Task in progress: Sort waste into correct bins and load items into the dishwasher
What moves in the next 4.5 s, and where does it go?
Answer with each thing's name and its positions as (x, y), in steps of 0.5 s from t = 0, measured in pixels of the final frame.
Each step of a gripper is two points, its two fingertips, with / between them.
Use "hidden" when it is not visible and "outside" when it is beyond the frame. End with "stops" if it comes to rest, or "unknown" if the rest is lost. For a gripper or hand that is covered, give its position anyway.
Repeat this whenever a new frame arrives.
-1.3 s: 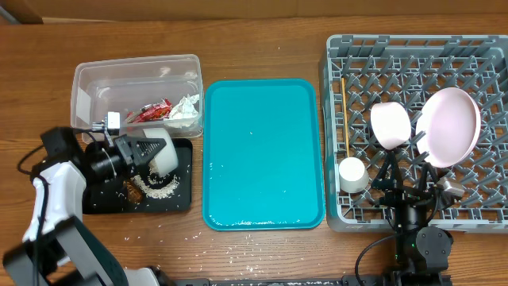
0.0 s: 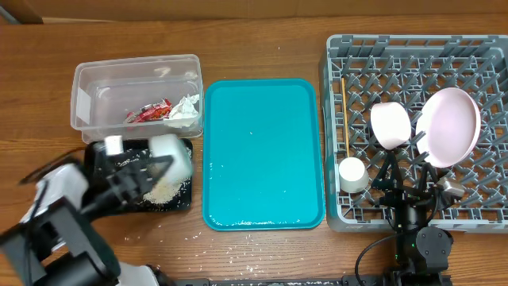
white bowl: (171, 158) (279, 110) (364, 75) (360, 89) (356, 92) (353, 95) stops
robot's left gripper: (172, 157)/(172, 157) (301, 91)/(301, 91) (375, 76)/(375, 76) (357, 81)/(364, 78) (306, 72)/(314, 58) (187, 117)/(231, 110) (97, 218)/(154, 214) (128, 156)/(179, 161) (158, 165)/(200, 173) (158, 165)/(200, 173)

